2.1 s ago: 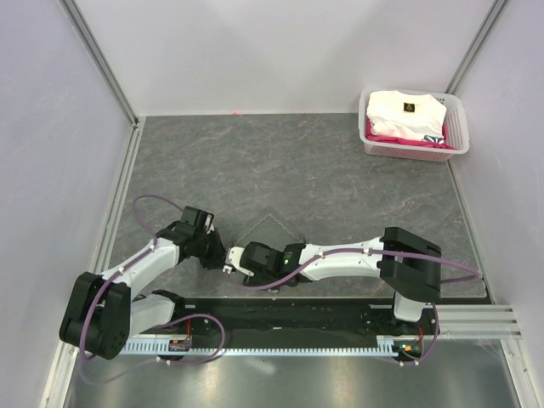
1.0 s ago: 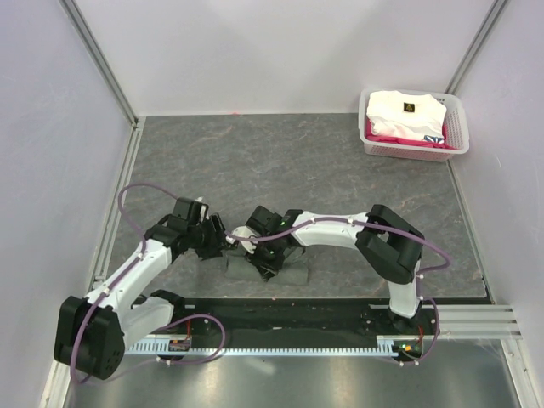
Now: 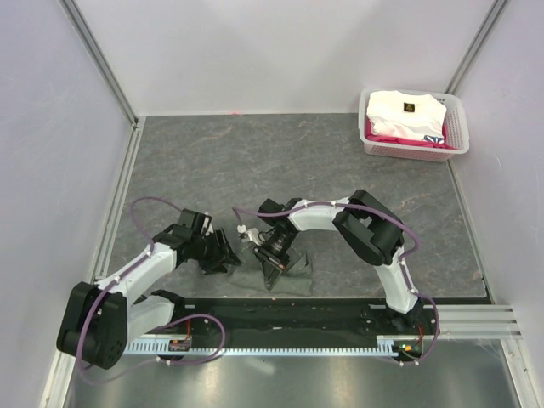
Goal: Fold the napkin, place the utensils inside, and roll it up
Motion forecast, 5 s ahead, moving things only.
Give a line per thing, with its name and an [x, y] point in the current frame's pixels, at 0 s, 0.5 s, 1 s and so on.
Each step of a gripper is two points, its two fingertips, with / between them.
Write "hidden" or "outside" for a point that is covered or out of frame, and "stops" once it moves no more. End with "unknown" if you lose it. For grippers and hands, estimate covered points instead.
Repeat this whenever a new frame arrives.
grey cloth napkin: [271, 272] [273, 266] [274, 261] [276, 256] [276, 255] [273, 258] [271, 261] [273, 262] [273, 260] [273, 254] [271, 252]
robot's left gripper: [226, 269]/[239, 262] [237, 267]/[237, 267] [238, 266]/[238, 266] [239, 262]/[239, 262] [240, 259]/[240, 259] [225, 252]/[238, 245] [226, 255]/[238, 249] [231, 256]/[239, 252] [236, 259]/[236, 259] stops
robot's right gripper: [269, 287]/[270, 286] [270, 285]/[273, 282] [274, 273]/[283, 252] [271, 280]/[277, 258] [272, 277]/[275, 268] [269, 274]/[271, 269] [266, 273]/[267, 271] [268, 276]/[269, 275] [266, 276]/[270, 271] [274, 260]/[283, 243] [273, 274]/[279, 251]

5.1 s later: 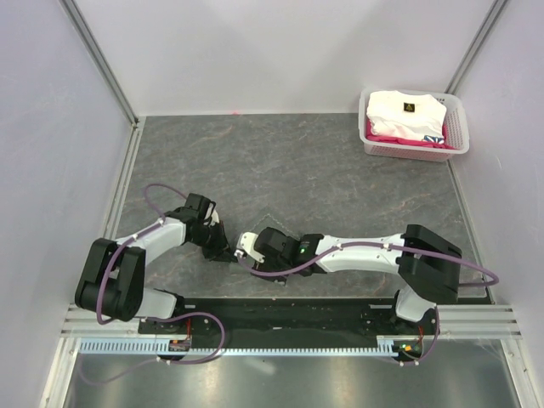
grey cloth napkin: [271, 252] [270, 253] [269, 255] [267, 259] [270, 266] [272, 268] [273, 268] [270, 259] [269, 262] [268, 263] [265, 264]
robot's left gripper: [236, 260]/[236, 260] [236, 259]/[236, 259] [229, 255]/[241, 250] [221, 248]/[236, 242] [229, 257]/[241, 251] [236, 261]/[246, 257] [240, 263]/[240, 263] [237, 263]/[237, 263] [237, 262]/[237, 262] [238, 258]/[238, 258] [225, 250]/[239, 245]
robot's right gripper: [273, 273]/[280, 250] [273, 272]/[278, 253] [269, 268]/[270, 264] [268, 275]/[269, 272] [272, 281]/[273, 279] [274, 281]/[275, 280] [273, 279]/[277, 277] [273, 251]/[284, 233] [269, 275]/[275, 250] [272, 272]/[276, 254] [268, 269]/[270, 263]

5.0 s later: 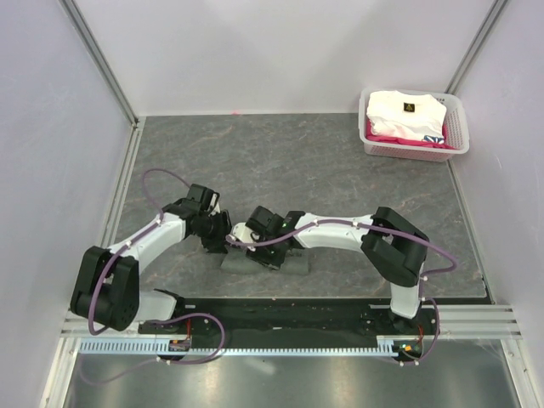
grey cloth napkin: [265, 263] [265, 268] [269, 271] [272, 273] [273, 270] [274, 264] stops
robot's left gripper: [228, 251]/[239, 246] [219, 245]/[236, 238] [228, 251]/[242, 246] [238, 259]/[245, 256] [243, 261]/[243, 261] [244, 260]/[244, 260] [245, 260]/[245, 260] [237, 254]/[248, 250] [219, 246]/[235, 241] [231, 252]/[241, 249] [238, 254]/[238, 254]
robot's right gripper: [268, 269]/[270, 263] [268, 272]/[269, 267] [273, 277]/[275, 276] [274, 276]/[276, 276] [269, 262]/[279, 256] [265, 263]/[273, 241] [273, 273]/[278, 251] [273, 269]/[275, 262] [271, 271]/[273, 266] [272, 275]/[273, 273] [270, 276]/[276, 272]

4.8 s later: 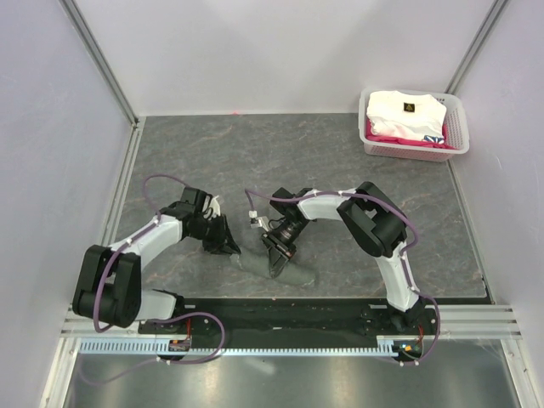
robot's left gripper: [237, 252]/[239, 251] [238, 256]/[238, 256] [239, 256]/[239, 256] [239, 256]/[239, 256] [230, 251]/[240, 247] [220, 251]/[234, 245] [232, 254]/[240, 250] [240, 255]/[240, 255] [241, 252]/[241, 252] [242, 252]/[242, 252] [238, 249]/[245, 245]
robot's right gripper: [272, 276]/[274, 274] [268, 261]/[278, 249] [265, 260]/[274, 235] [272, 268]/[279, 244] [271, 265]/[273, 259] [269, 272]/[270, 270] [272, 276]/[274, 275] [271, 276]/[275, 273] [271, 256]/[281, 234] [272, 275]/[278, 249] [273, 267]/[276, 258]

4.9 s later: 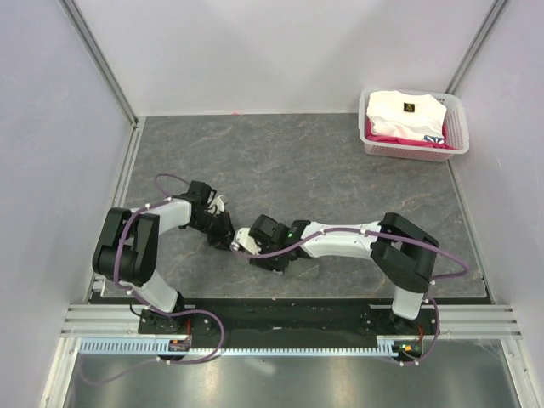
grey cloth napkin: [277, 262] [275, 260] [273, 268] [274, 267] [276, 264] [275, 264] [278, 260] [298, 239] [320, 221] [324, 217] [323, 217]
robot's left gripper: [241, 250]/[243, 249] [234, 234]/[245, 229] [238, 249]/[245, 246] [243, 252]/[243, 252] [243, 251]/[243, 251] [244, 250]/[244, 250] [241, 248]/[247, 245] [221, 210]/[239, 202] [204, 228]/[224, 220] [202, 225]/[221, 220] [188, 225]/[211, 225]
robot's right gripper: [273, 269]/[276, 258] [271, 265]/[273, 259] [267, 271]/[269, 269] [265, 270]/[274, 261] [267, 264]/[276, 240] [269, 275]/[276, 250] [270, 264]/[275, 251] [285, 240]/[294, 234] [315, 217]/[328, 215] [316, 200]/[342, 196] [337, 213]/[364, 208]

